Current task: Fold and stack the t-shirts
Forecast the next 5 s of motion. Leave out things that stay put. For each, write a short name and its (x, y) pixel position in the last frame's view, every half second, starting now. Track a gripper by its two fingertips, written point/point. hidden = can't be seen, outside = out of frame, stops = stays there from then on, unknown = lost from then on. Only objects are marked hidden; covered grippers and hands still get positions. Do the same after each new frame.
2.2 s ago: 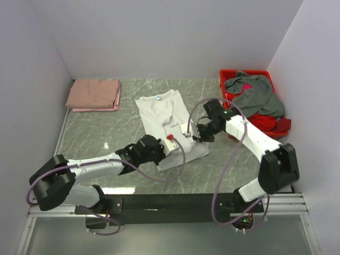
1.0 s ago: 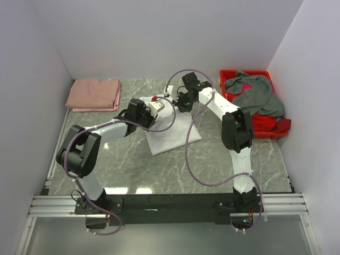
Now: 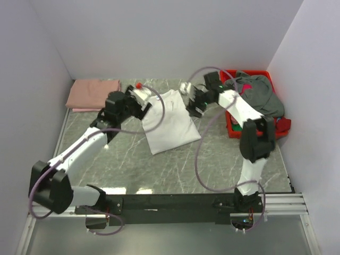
white t-shirt: (167, 122) (167, 122) (167, 122) (167, 122) (167, 122) (167, 122) (167, 122) (167, 122) (168, 122) (169, 124) (172, 129)
robot's left gripper: (139, 97)/(150, 107) (155, 142)/(159, 154) (145, 126)/(157, 131) (147, 145)/(156, 142) (150, 145)/(156, 143) (148, 149)/(155, 146) (151, 149)/(156, 146) (153, 148)/(154, 147) (154, 148)/(154, 148) (154, 149)/(154, 149) (154, 155)/(154, 155)
robot's right gripper: (189, 117)/(192, 104) (197, 141)/(194, 128) (193, 125)/(196, 118) (194, 132)/(199, 129) (193, 134)/(198, 132) (193, 134)/(197, 132) (193, 134)/(197, 133) (194, 135)/(197, 133) (196, 134)/(196, 134) (198, 137)/(198, 137) (200, 145)/(200, 145)

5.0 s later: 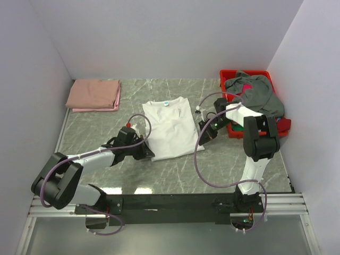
robot's left gripper: (154, 155)/(154, 155) (155, 159)/(156, 158) (149, 146)/(156, 145) (141, 130)/(150, 128) (145, 129)/(152, 128) (148, 130)/(153, 130) (151, 130)/(152, 130) (152, 131)/(152, 131) (153, 130)/(153, 130) (153, 129)/(154, 129) (154, 127)/(154, 127)
robot's right gripper: (199, 145)/(199, 145) (200, 149)/(202, 148) (201, 138)/(204, 136) (197, 121)/(200, 119) (194, 123)/(198, 122) (193, 124)/(197, 122) (192, 123)/(196, 122) (193, 124)/(196, 122) (191, 124)/(194, 123) (192, 124)/(192, 124) (195, 126)/(195, 126)

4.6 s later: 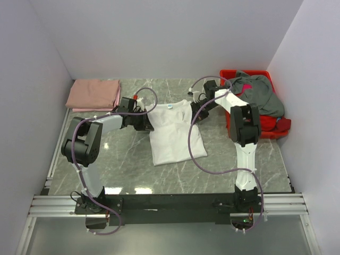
robot's left gripper: (153, 129)/(154, 129) (154, 127)/(154, 127) (154, 127)/(154, 127) (150, 127)/(155, 126) (127, 101)/(144, 107) (159, 158)/(161, 170) (157, 158)/(158, 167) (158, 157)/(159, 162) (158, 158)/(158, 159) (157, 166)/(157, 166) (152, 143)/(152, 143)
robot's right gripper: (192, 124)/(192, 124) (196, 125)/(196, 125) (197, 126)/(197, 126) (195, 123)/(198, 122) (199, 120)/(206, 107) (202, 166)/(197, 150) (200, 162)/(198, 147) (202, 159)/(200, 150) (200, 154)/(200, 154) (202, 156)/(202, 156) (197, 139)/(197, 139)

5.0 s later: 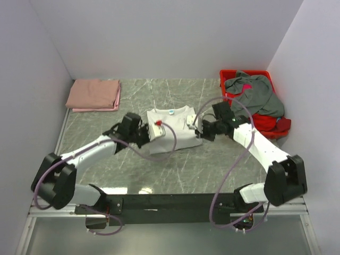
white t-shirt: (173, 130) (173, 120) (172, 112) (171, 107) (172, 104) (172, 101) stops
robot's left gripper: (152, 139)/(152, 139) (150, 112)/(150, 112) (152, 101)/(152, 101) (152, 94)/(152, 94) (153, 91)/(153, 91) (153, 89)/(153, 89) (153, 86)/(153, 86) (146, 82)/(156, 88) (130, 68)/(144, 68) (144, 100)/(155, 95) (148, 98)/(159, 93)
robot's right gripper: (197, 136)/(197, 136) (190, 101)/(190, 101) (192, 97)/(192, 97) (191, 93)/(191, 93) (193, 93)/(193, 93) (194, 91)/(194, 91) (195, 88)/(195, 88) (193, 92)/(203, 86) (190, 91)/(197, 88) (188, 107)/(193, 104) (194, 114)/(199, 111)

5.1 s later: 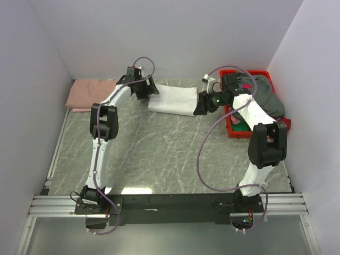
white t-shirt: (173, 100) (176, 102) (162, 101) (141, 96) (131, 91) (124, 88) (119, 85) (115, 82) (112, 78) stops
robot's left gripper: (149, 98)/(159, 94) (164, 102)/(164, 102) (146, 101)/(146, 101) (125, 93)/(125, 93) (119, 87)/(119, 87) (114, 81)/(114, 81) (111, 77)/(111, 77) (109, 72)/(109, 72) (108, 69)/(108, 69) stops

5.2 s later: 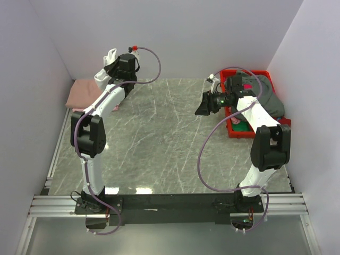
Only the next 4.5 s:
white t-shirt: (110, 76) (107, 79) (105, 83) (101, 84) (98, 87) (96, 87) stops
robot's left gripper: (106, 68)/(106, 68) (99, 69)/(99, 69) (97, 74)/(97, 74) (90, 75)/(90, 75) (84, 79)/(84, 79) (80, 79)/(80, 79) (72, 79)/(81, 81) (62, 58)/(81, 55) (81, 95)/(99, 90) (90, 117)/(107, 113)
robot's right gripper: (195, 114)/(200, 111) (195, 114)/(200, 112) (194, 116)/(199, 113) (193, 117)/(198, 115) (192, 119)/(197, 117) (192, 119)/(197, 117) (191, 120)/(196, 118) (192, 122)/(197, 119) (207, 109)/(220, 101) (229, 104)/(249, 104)

